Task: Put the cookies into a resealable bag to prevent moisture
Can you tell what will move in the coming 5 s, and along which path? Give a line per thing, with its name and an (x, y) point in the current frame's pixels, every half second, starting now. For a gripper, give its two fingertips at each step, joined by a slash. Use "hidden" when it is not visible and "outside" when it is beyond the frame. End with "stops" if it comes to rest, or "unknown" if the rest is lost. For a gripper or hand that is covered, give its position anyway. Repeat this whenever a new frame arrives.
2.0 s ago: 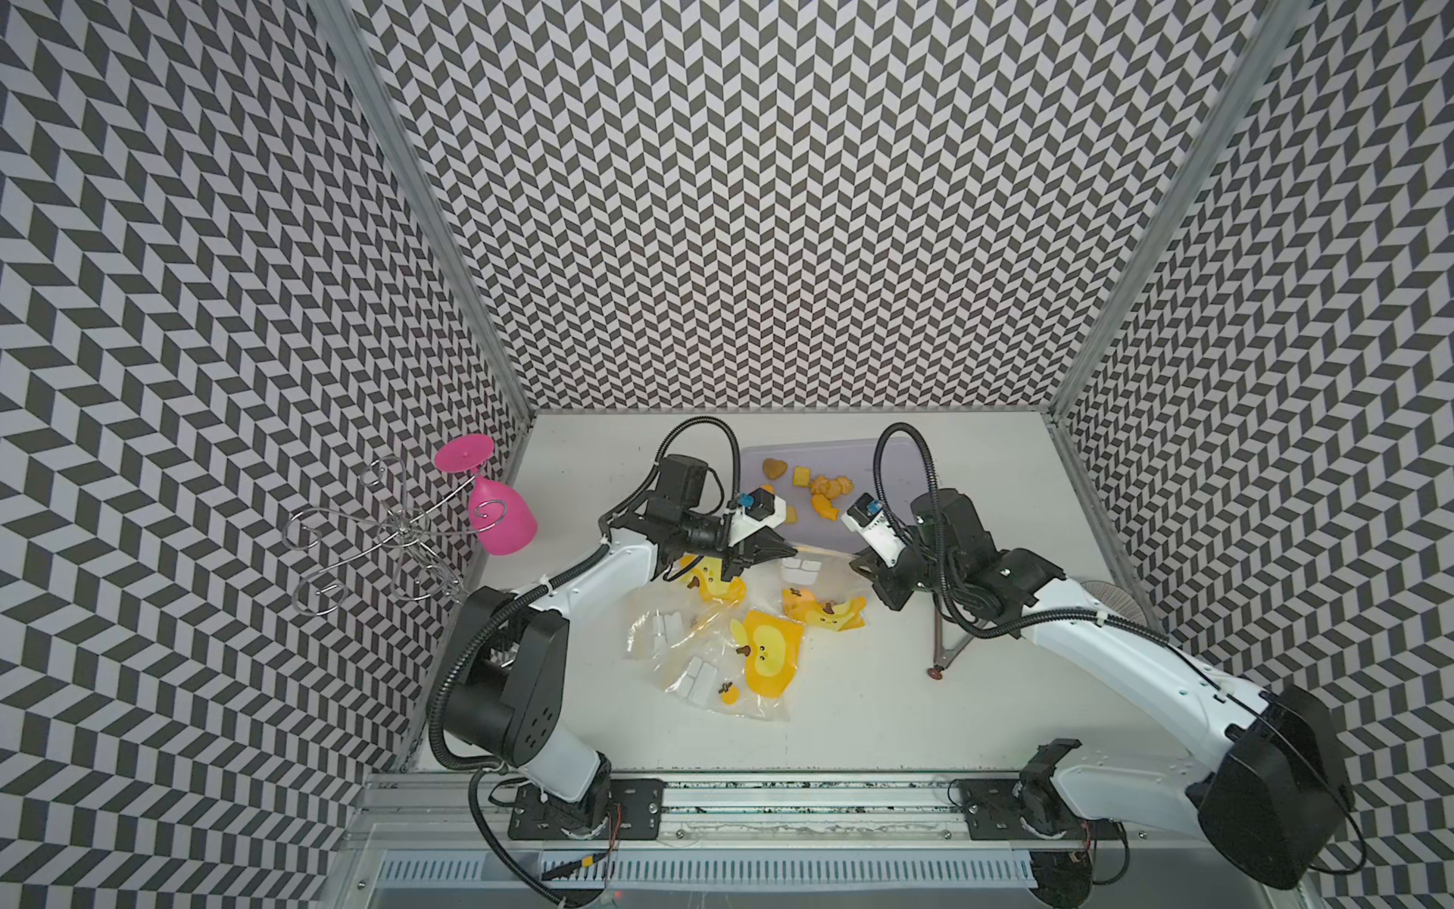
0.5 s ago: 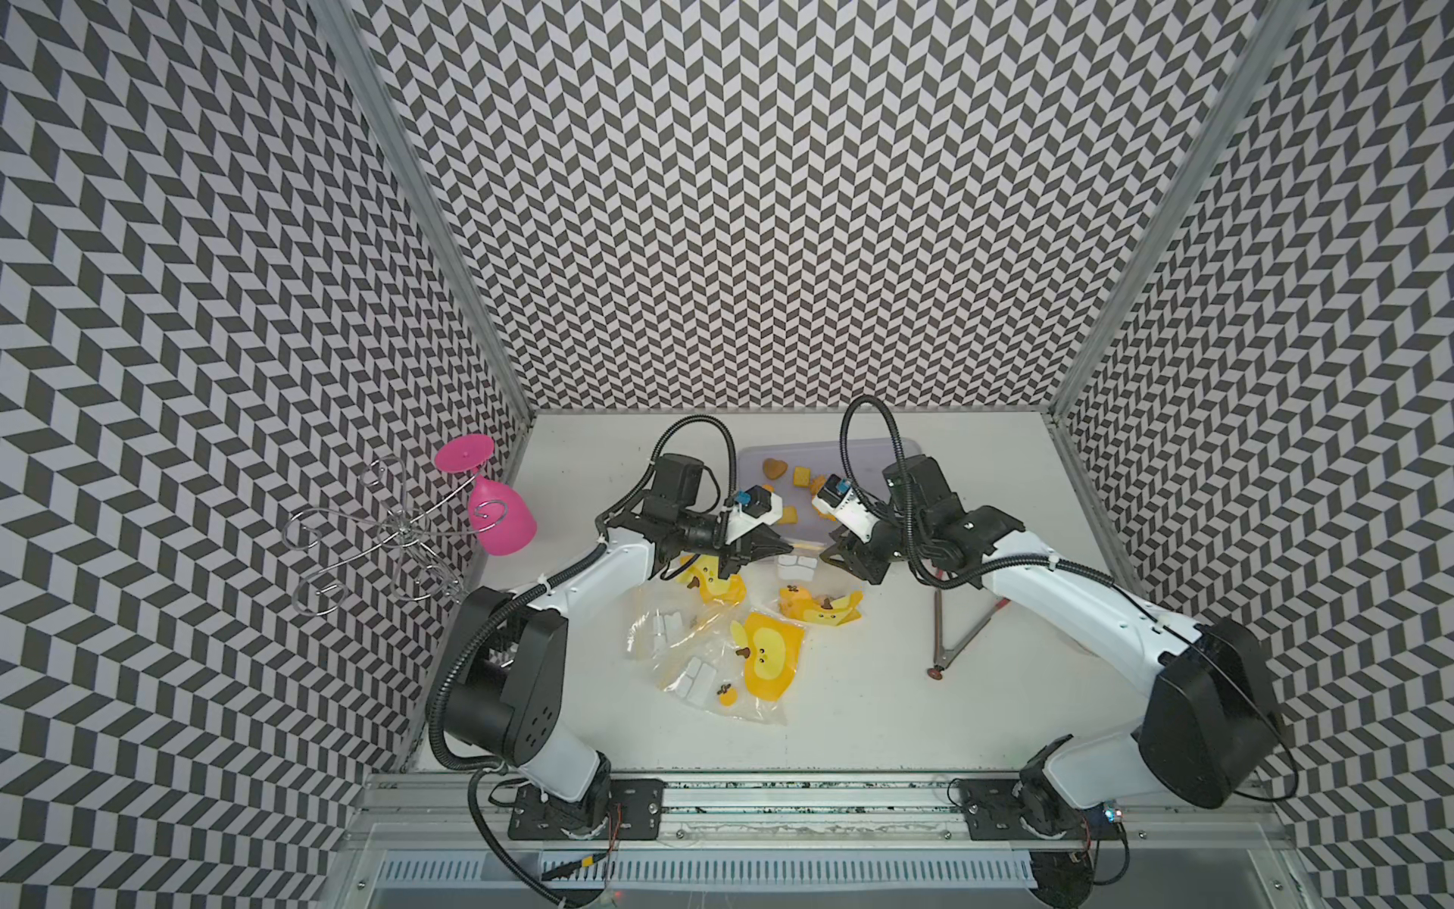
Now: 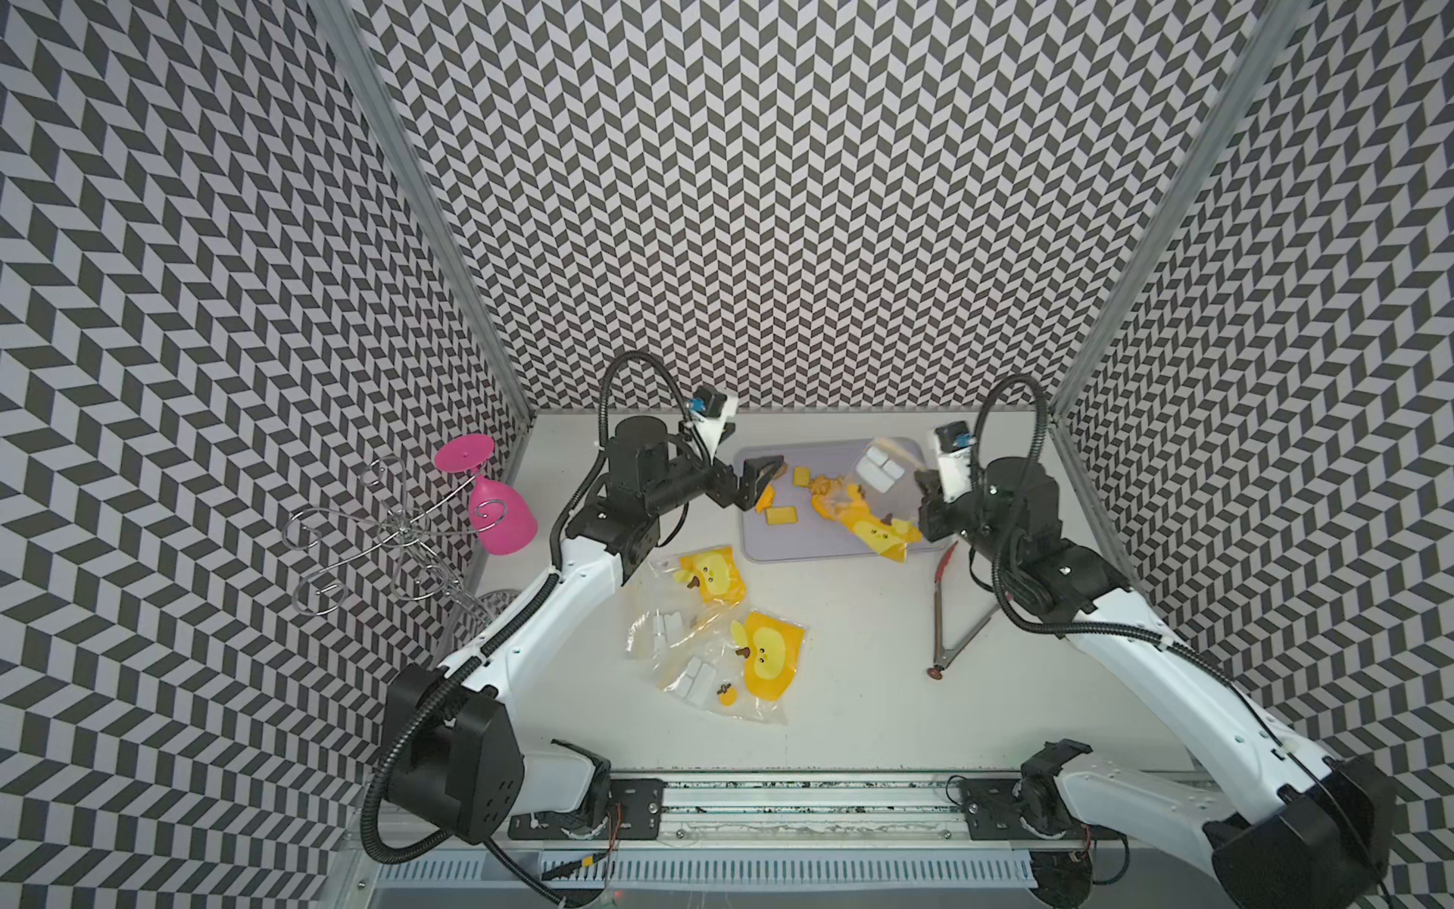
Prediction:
clear yellow-print bag with cookies: (875, 500) (1015, 464) (1036, 495) hidden hidden (1040, 495) stops
robot's left gripper: (734, 429)/(779, 458) (662, 477)/(714, 476) (644, 489)/(697, 482) (629, 535)/(675, 521) (627, 570)/(669, 555) (620, 572)/(661, 554) (628, 576)/(662, 560) (685, 622)/(704, 615) (690, 639)/(710, 632) (699, 652)/(717, 647) (713, 646)/(714, 645)
robot's right gripper: (917, 475)/(918, 475) (1037, 437)/(1039, 437) (1051, 438)/(1085, 444) (811, 522)/(843, 508) (763, 709)/(798, 663) (745, 709)/(778, 656) (758, 703)/(775, 672) (781, 698)/(797, 672) stops

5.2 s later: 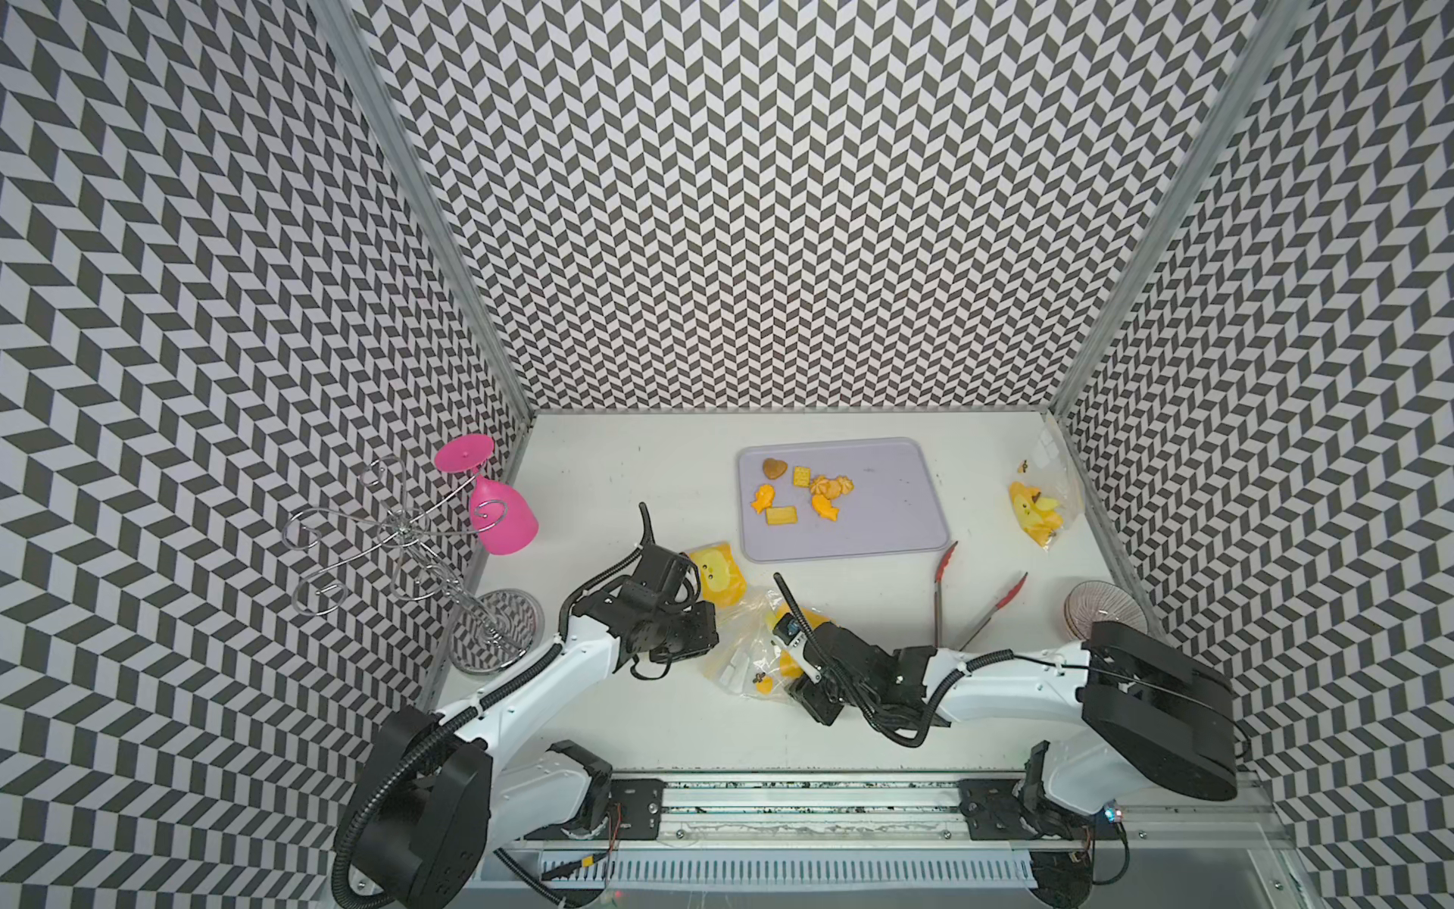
clear yellow-print resealable bag: (766, 648) (752, 547) (738, 445) hidden (722, 461) (738, 461) (670, 441) (690, 457) (702, 476) stops
red-tipped metal tongs: (963, 614) (963, 614) (963, 614) (963, 614) (963, 614) (963, 614) (963, 614) (963, 614) (970, 605) (957, 571) (914, 550)
robot's left gripper: (716, 641)/(717, 640) (729, 612)/(730, 612) (670, 461)/(671, 461) (618, 413)/(619, 413) (701, 476)/(702, 476) (714, 475)/(715, 475) (622, 445)/(624, 445) (628, 451)/(629, 451) (669, 478)/(670, 478) (689, 492)/(690, 492) (686, 489)/(687, 489)
robot's right gripper: (788, 689)/(808, 663) (800, 655)/(835, 628) (847, 554)/(899, 548) (929, 549)/(982, 571) (943, 604)/(1001, 635) (934, 616)/(988, 649) (929, 610)/(982, 644) (934, 612)/(981, 641) (946, 610)/(985, 634) (940, 568)/(976, 580) (890, 547)/(923, 545)

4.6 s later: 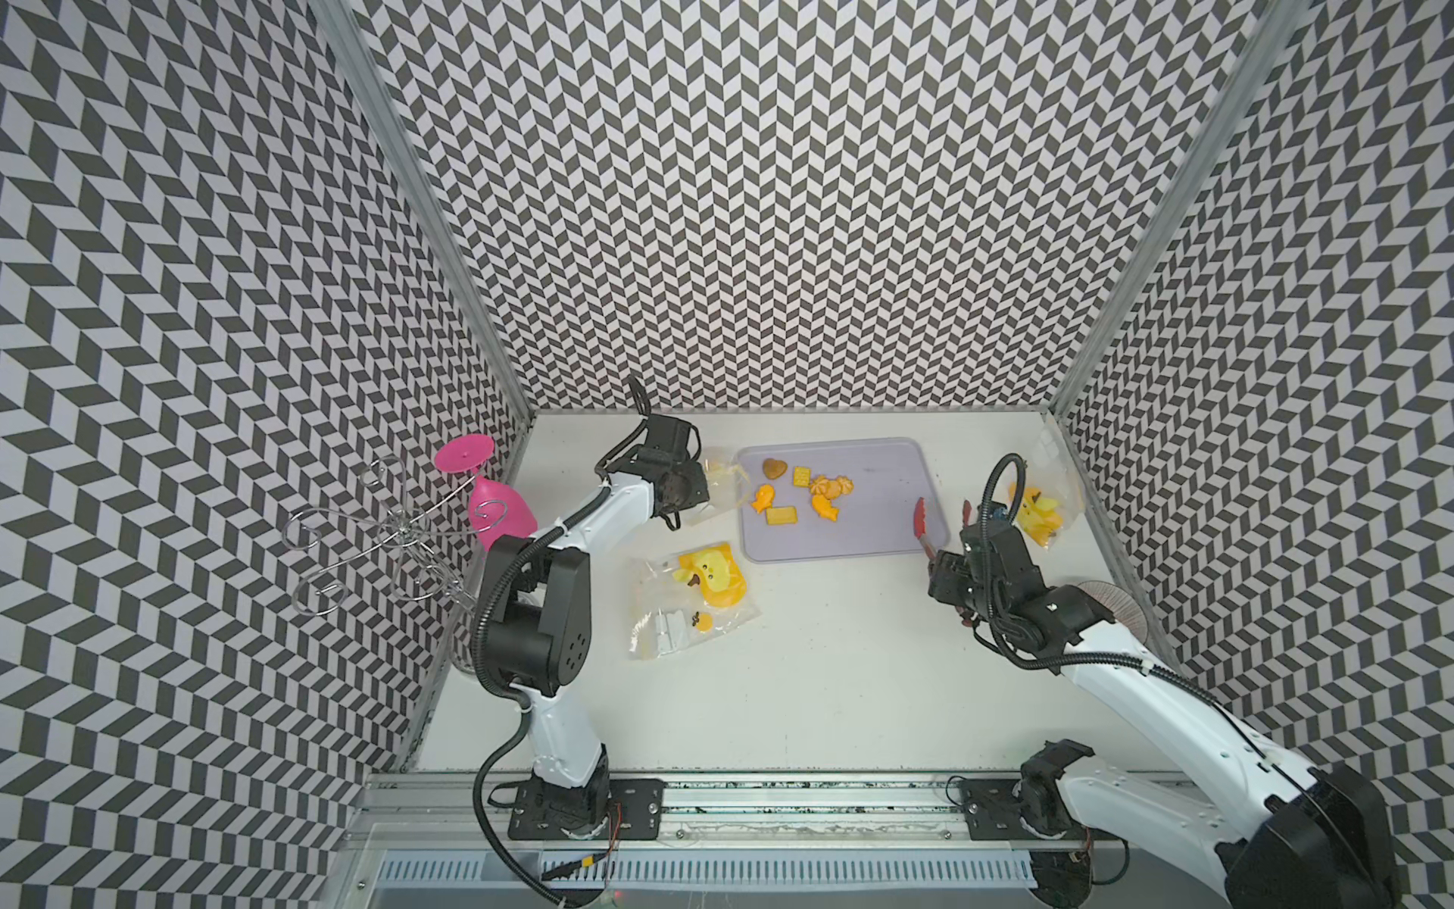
clear yellow-print resealable bag: (713, 484) (713, 476) (715, 475) (716, 475) (716, 475) (722, 478) (729, 478) (742, 473) (755, 470) (757, 474) (743, 473)
red-tipped metal tongs: (952, 559) (900, 547) (869, 536) (862, 534) (859, 539) (837, 527) (818, 515) (805, 513) (798, 514) (812, 504) (837, 533)
orange oval cookie: (825, 507) (825, 507) (825, 507) (825, 507) (818, 507) (793, 490) (770, 474) (756, 475) (758, 487) (759, 497) (745, 502)
robot's left gripper: (688, 492)/(689, 492) (686, 488)/(686, 488) (686, 485)/(687, 485) (686, 484)/(687, 484) (688, 484)/(689, 484) (693, 484)/(694, 484) (708, 490)/(709, 490) (713, 487)/(714, 487) (733, 469)/(734, 469) (733, 472)/(734, 472) (721, 471)/(722, 471)
robot's right gripper: (932, 565)/(967, 572) (881, 553)/(913, 548) (860, 553)/(888, 543) (852, 554)/(876, 545) (853, 553)/(869, 546) (860, 536)/(872, 531) (814, 519)/(825, 513) (799, 525)/(810, 519) (796, 529)/(817, 517) (795, 522)/(819, 509) (843, 555)/(867, 547)

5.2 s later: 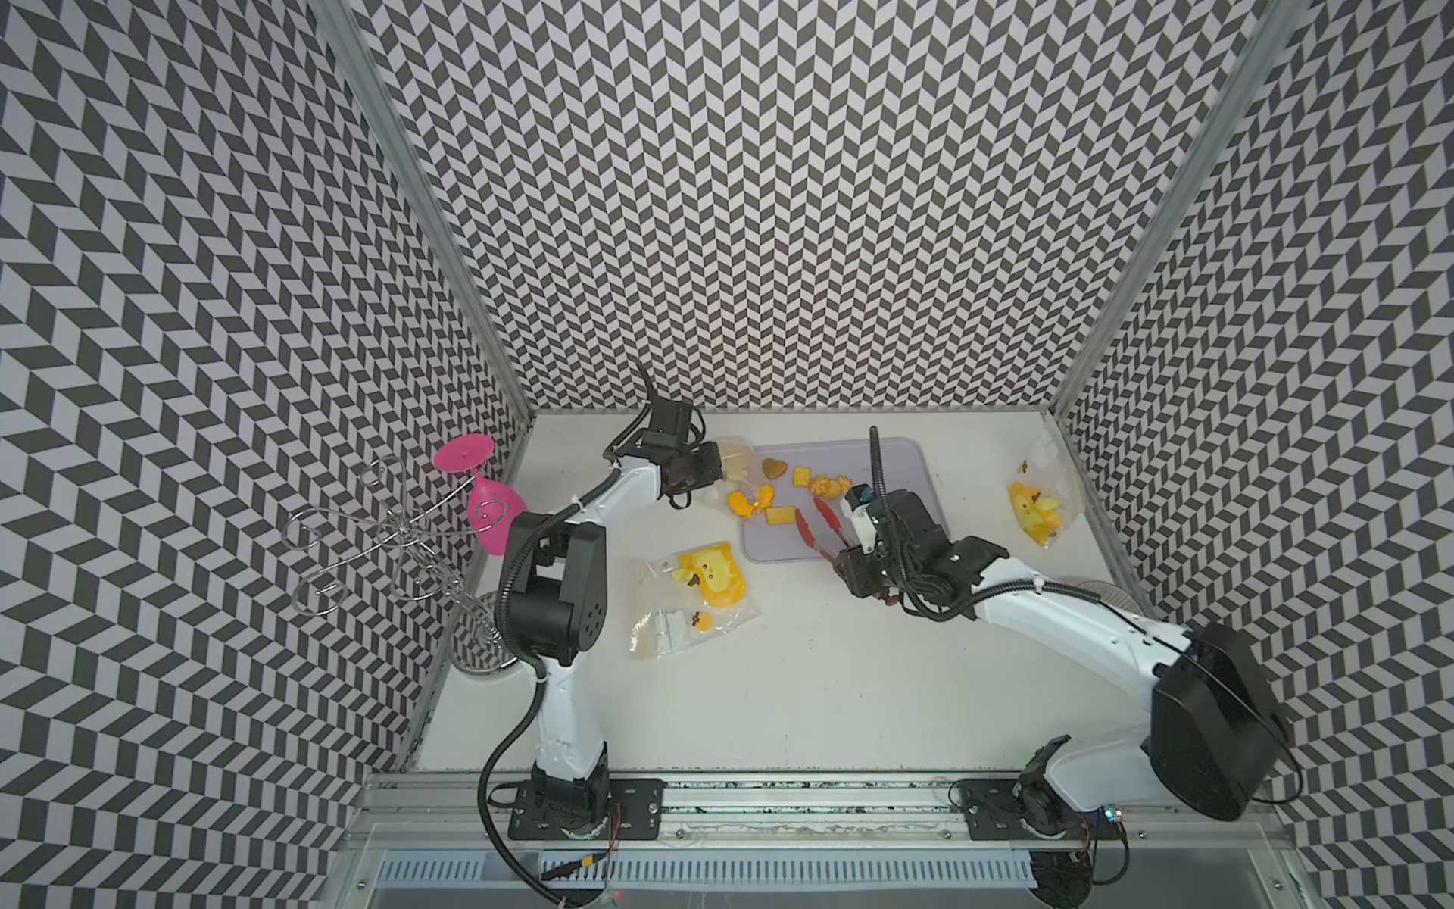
red-tipped metal tongs: (845, 550) (820, 557) (812, 553) (810, 550) (814, 548) (820, 537) (796, 526) (809, 511) (796, 519) (789, 514) (795, 501)
yellow rectangular cookie: (782, 516) (782, 516) (782, 516) (781, 517) (781, 514) (783, 499) (755, 495) (768, 479) (755, 489) (748, 485) (754, 470)
robot's left gripper: (716, 470)/(716, 469) (714, 455)/(715, 455) (717, 455)/(718, 455) (731, 453)/(732, 452) (732, 458)/(733, 457) (737, 460)/(738, 460) stops
robot's right gripper: (835, 566)/(858, 557) (812, 571)/(838, 561) (807, 575)/(833, 564) (804, 566)/(826, 557) (815, 561)/(833, 554) (821, 550)/(837, 543) (797, 541)/(808, 536) (811, 521)/(820, 519) (799, 528)/(808, 525) (789, 521)/(797, 517) (811, 506)/(820, 503)

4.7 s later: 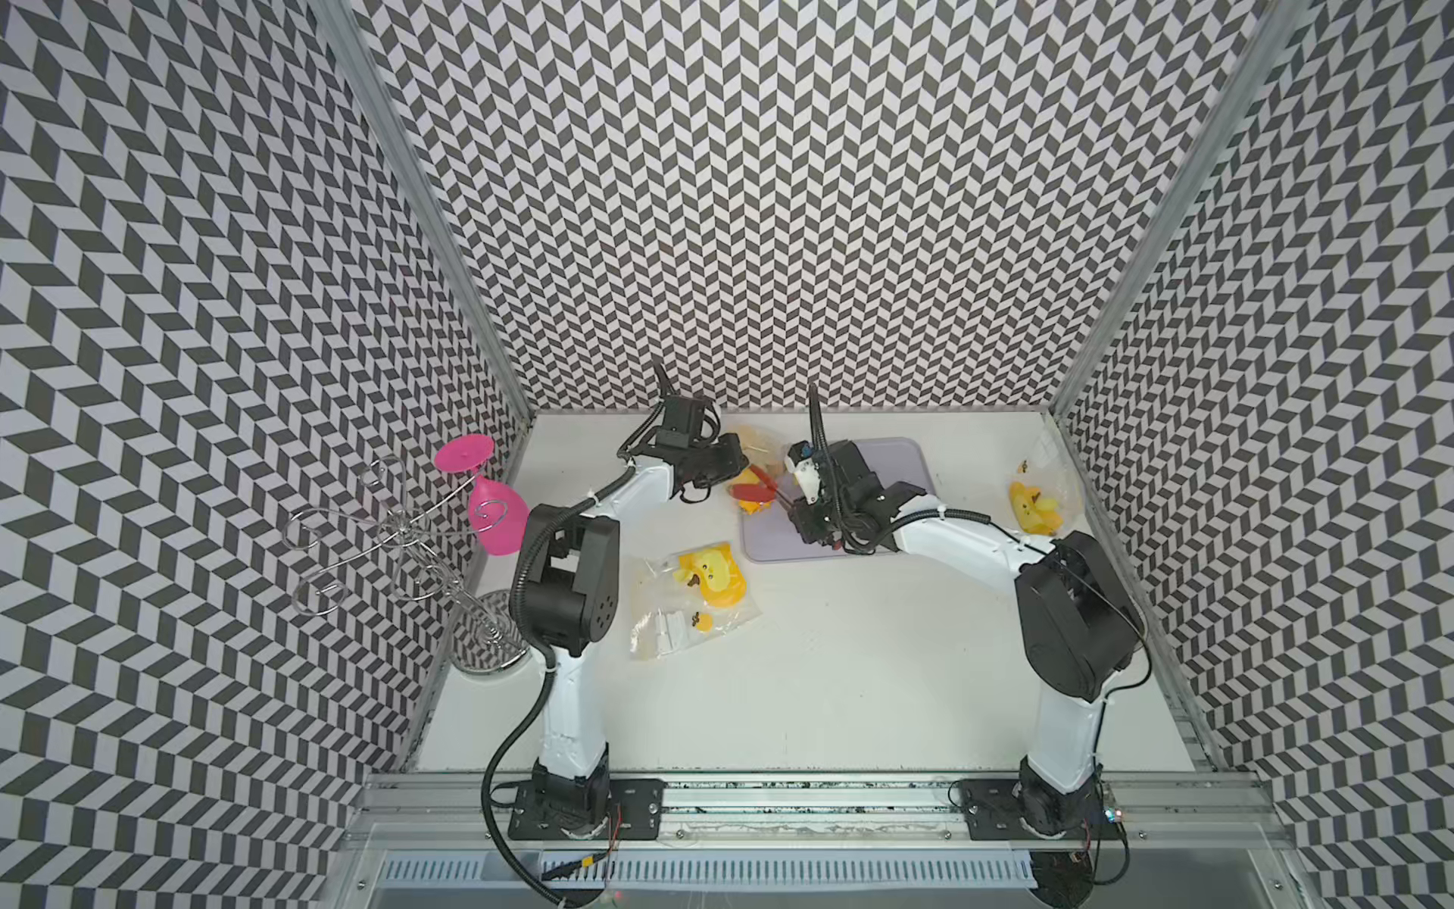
red-tipped metal tongs: (788, 509) (800, 496) (807, 498) (814, 503) (849, 515) (864, 504) (850, 498) (847, 504) (829, 506) (809, 508) (800, 511)
round golden cookie: hidden hidden hidden hidden (820, 486) (820, 486) (820, 486) (817, 482) (791, 479) (767, 481) (759, 484)
robot's right gripper: (793, 513)/(802, 509) (808, 505)/(817, 503) (785, 503)/(794, 500) (786, 506)/(804, 502) (848, 531)/(868, 528) (855, 516)/(874, 513) (848, 513)/(867, 507) (848, 514)/(863, 509) (857, 509)/(870, 505) (807, 526)/(815, 521) (807, 517)/(816, 513)

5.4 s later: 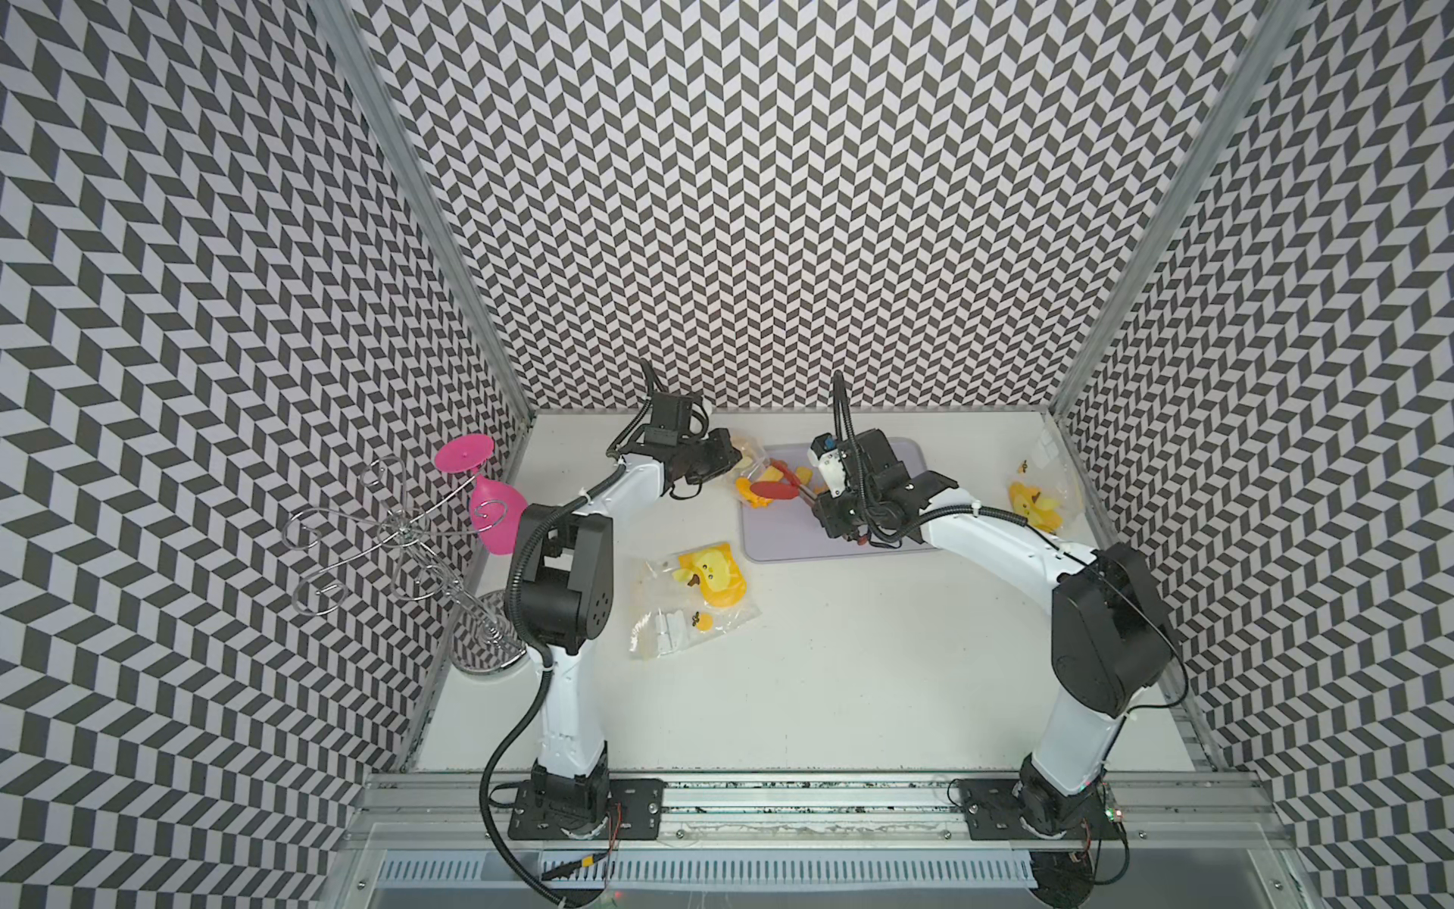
red-tipped metal tongs: (807, 504) (788, 512) (794, 499) (793, 491) (779, 494) (796, 496) (831, 500) (847, 504) (846, 517) stops
robot's right gripper: (814, 511)/(822, 507) (792, 518)/(801, 513) (796, 507)/(804, 502) (793, 491)/(801, 488) (773, 507)/(795, 497) (783, 512)/(798, 505) (845, 512)/(865, 507) (833, 510)/(855, 503) (837, 525)/(858, 517) (841, 544)/(858, 537) (845, 525)/(859, 521)

